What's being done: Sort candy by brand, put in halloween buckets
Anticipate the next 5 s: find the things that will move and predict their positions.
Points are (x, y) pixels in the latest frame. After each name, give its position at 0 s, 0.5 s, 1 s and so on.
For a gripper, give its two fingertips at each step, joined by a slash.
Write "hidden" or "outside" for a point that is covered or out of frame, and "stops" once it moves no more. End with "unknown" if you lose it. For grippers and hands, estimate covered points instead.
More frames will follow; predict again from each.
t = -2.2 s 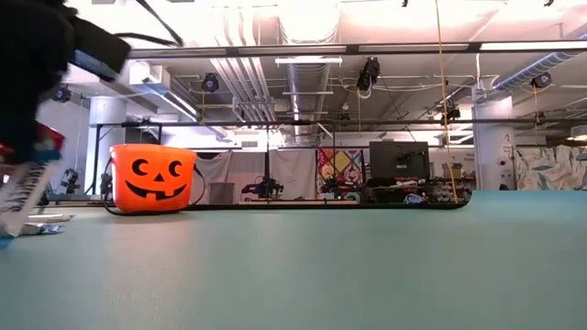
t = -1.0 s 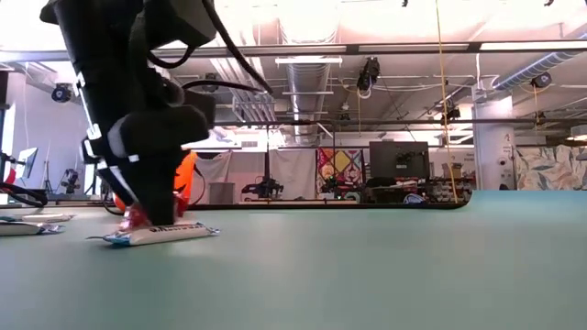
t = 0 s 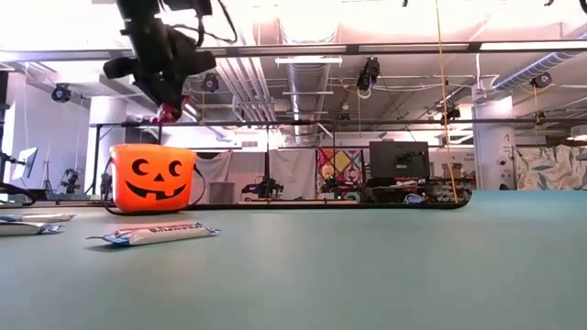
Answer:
white Hershey's candy bar: (160, 234) (160, 234) (160, 234) (160, 234) (160, 234) (163, 234) (179, 234) (193, 234) (152, 193) (130, 73) hidden
white Hershey's candy bar: (41, 218) (41, 218) (41, 218) (41, 218) (41, 218) hidden hidden hidden (53, 218) stops
robot's left gripper: (173, 117)/(176, 117) (160, 142)/(169, 143) (189, 98)/(207, 94) (160, 44)/(174, 11) (163, 143)/(187, 124) (152, 219)/(182, 218) (163, 245)/(191, 251) (182, 252)/(195, 259) (156, 218)/(163, 223) (139, 71)/(145, 61) outside
robot's right gripper: outside outside outside outside outside outside outside outside outside outside/(224, 2) outside

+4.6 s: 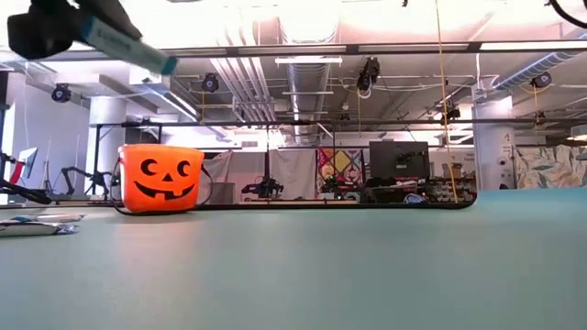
white Hershey's candy bar: (34, 228) (34, 228) (34, 228) (34, 228) (34, 228) (34, 228) (34, 228) (35, 228) (44, 229) (50, 220) (47, 199)
white Hershey's candy bar: (53, 218) (53, 218) (53, 218) (53, 218) (53, 218) (53, 218) (53, 218) (54, 218) (60, 219) (67, 219) (66, 219)
robot's left gripper: (132, 54)/(138, 43) outside outside outside (93, 38)/outside (44, 114)/(28, 89) (59, 189)/(45, 184) (42, 228)/(12, 232) (71, 241)/(51, 255) (82, 240)/(74, 250) (85, 240)/(82, 245)
robot's right gripper: outside outside outside outside outside outside outside outside outside outside outside/(272, 21)

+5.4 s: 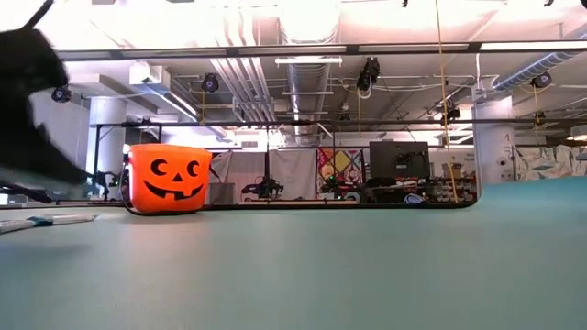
white Hershey's candy bar: (44, 182) (103, 8) hidden hidden hidden hidden hidden hidden hidden hidden hidden
white Hershey's candy bar: (16, 225) (16, 225) (16, 225) (16, 225) (16, 225) (16, 225) (16, 225) (21, 225) (28, 224) (34, 224) hidden
robot's left gripper: (84, 188)/(81, 182) (150, 17)/outside outside outside outside (34, 114)/(46, 96) outside/(37, 200) outside/(23, 235) (17, 233)/(47, 233) (50, 227)/(63, 228) (102, 117)/(106, 102)

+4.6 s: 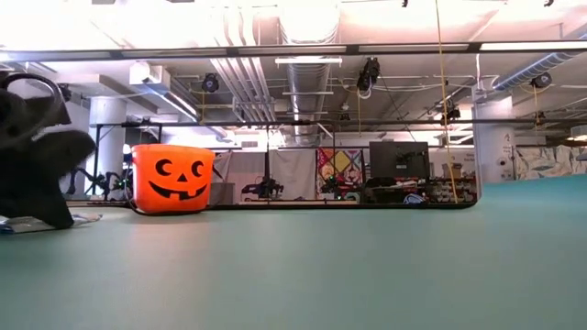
white Hershey's candy bar: (71, 219) (71, 219) (71, 219) (71, 219) (71, 219) (71, 219) (71, 219) (71, 219) (71, 219) (82, 219) (87, 219)
robot's left gripper: (50, 225)/(63, 225) (112, 53)/(111, 29) outside outside outside outside outside (113, 124)/(137, 108) (60, 170)/(95, 164) (75, 212)/(111, 206) (91, 222)/(120, 221)

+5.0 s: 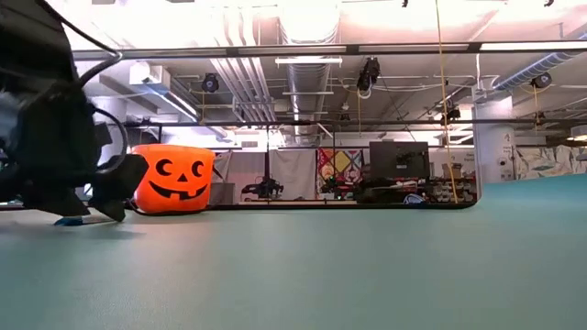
white Hershey's candy bar: (87, 219) (87, 219) (111, 176) (172, 46) hidden hidden hidden hidden hidden hidden hidden
robot's left gripper: (91, 222)/(120, 221) (96, 223)/(117, 224) (108, 216)/(119, 215) (214, 17)/outside outside outside outside outside outside outside (158, 52)/(155, 4)

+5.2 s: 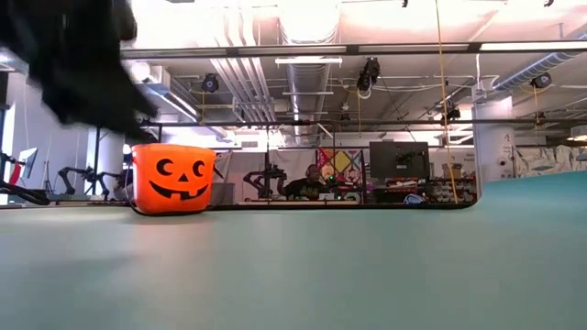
white Hershey's candy bar: hidden hidden hidden hidden hidden hidden hidden (191, 226) (228, 216) (275, 204) (291, 196)
robot's left gripper: (149, 133)/(155, 111) (80, 240)/(74, 249) (10, 236)/outside outside outside outside outside (103, 216)/(95, 216) (308, 202)/(314, 199) (303, 181)/(306, 178) (308, 172)/(311, 168)
robot's right gripper: outside outside outside outside outside outside outside outside (444, 29)/(422, 48) (345, 132)/(376, 169) (310, 146)/(340, 182)

